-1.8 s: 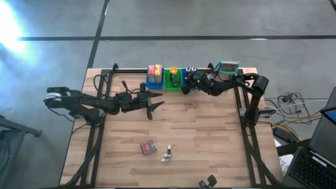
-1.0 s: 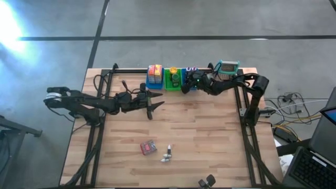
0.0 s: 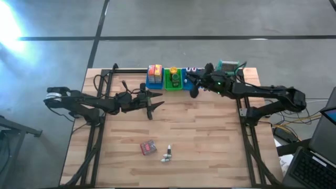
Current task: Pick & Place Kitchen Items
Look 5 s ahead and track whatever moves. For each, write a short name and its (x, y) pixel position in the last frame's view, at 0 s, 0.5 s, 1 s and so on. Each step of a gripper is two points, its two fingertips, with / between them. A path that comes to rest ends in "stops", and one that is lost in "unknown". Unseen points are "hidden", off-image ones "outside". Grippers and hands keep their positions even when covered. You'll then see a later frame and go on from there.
robot's left gripper: (163, 94)/(164, 101) (163, 94)/(164, 101) (163, 95)/(164, 101) (164, 98)/(165, 104) (158, 111)/(162, 117) (171, 134)/(175, 141) (173, 146)/(179, 153) (164, 142)/(171, 146) (168, 145)/(174, 149) (169, 148)/(175, 152) (167, 149)/(173, 152)
robot's right gripper: (186, 76)/(187, 74) (185, 90)/(186, 90) (186, 111)/(186, 111) (189, 112)/(189, 112) (196, 101)/(196, 101) (195, 101)/(195, 101) (206, 99)/(206, 99) (208, 97)/(208, 97) stops

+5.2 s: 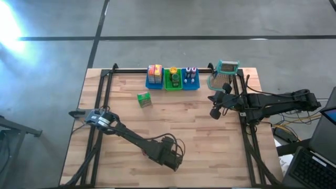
small dark bottle with white cap: hidden hidden hidden (172, 130) (172, 121) (177, 121) (173, 114) (169, 111) stops
robot's left gripper: (166, 149)/(172, 152) (166, 149)/(172, 152) (168, 148)/(171, 149) (170, 130)/(173, 132) (170, 120)/(173, 122) (180, 123)/(181, 126) (171, 113)/(172, 116) (167, 108)/(168, 111) (168, 111)/(169, 115) (169, 106)/(170, 110) (169, 107)/(170, 110)
robot's right gripper: (208, 98)/(208, 97) (208, 98)/(208, 97) (208, 97)/(208, 97) (207, 97)/(207, 97) (203, 99)/(203, 99) (195, 101)/(195, 101) (193, 99)/(193, 99) (185, 101)/(185, 100) (178, 112)/(177, 105) (172, 114)/(171, 106) (170, 112)/(169, 106)

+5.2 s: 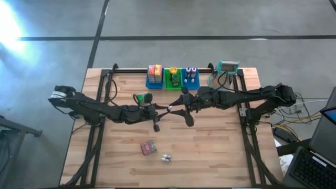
small dark bottle with white cap: (170, 109) (170, 108) (170, 108) (176, 102) (186, 90) (190, 81) hidden hidden hidden hidden hidden
robot's left gripper: (169, 107)/(170, 111) (169, 107)/(170, 111) (169, 107)/(170, 111) (168, 106)/(170, 112) (163, 97)/(167, 106) stops
robot's right gripper: (170, 112)/(169, 106) (170, 110)/(169, 104) (170, 108)/(169, 106) (173, 106)/(173, 104) (186, 89)/(187, 87) (187, 79)/(188, 79) stops

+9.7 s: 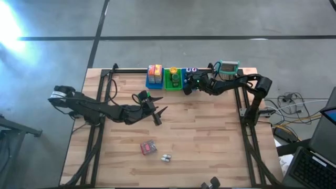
robot's left gripper: (163, 97)/(167, 106) (163, 97)/(167, 106) (163, 97)/(167, 106) (163, 97)/(167, 106) (163, 103)/(167, 112) (166, 121)/(167, 130) (169, 144)/(168, 152) (167, 148)/(166, 155) stops
robot's right gripper: (187, 81)/(188, 80) (186, 81)/(189, 79) (187, 78)/(189, 76) (183, 90)/(183, 90) (185, 130)/(185, 130) (193, 141)/(193, 141) stops

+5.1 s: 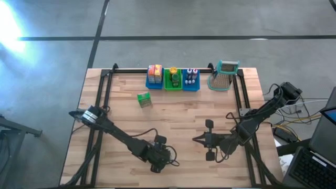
small green-labelled bottle with white cap: hidden hidden hidden hidden hidden hidden hidden (160, 122) (165, 122) (171, 122) (171, 120)
robot's left gripper: (167, 151)/(166, 158) (167, 153)/(166, 160) (165, 153)/(165, 159) (165, 152)/(165, 158) (165, 154)/(165, 156) (160, 145)/(159, 148) (157, 130)/(156, 132) (161, 119)/(159, 119) (166, 117)/(164, 117) (173, 119)/(171, 119) (173, 118)/(170, 117)
robot's right gripper: (193, 140)/(193, 140) (193, 140)/(193, 140) (193, 140)/(193, 140) (193, 140)/(193, 140) (193, 140)/(193, 140) (193, 140)/(193, 140) (197, 129)/(197, 129) (201, 112)/(201, 112) stops

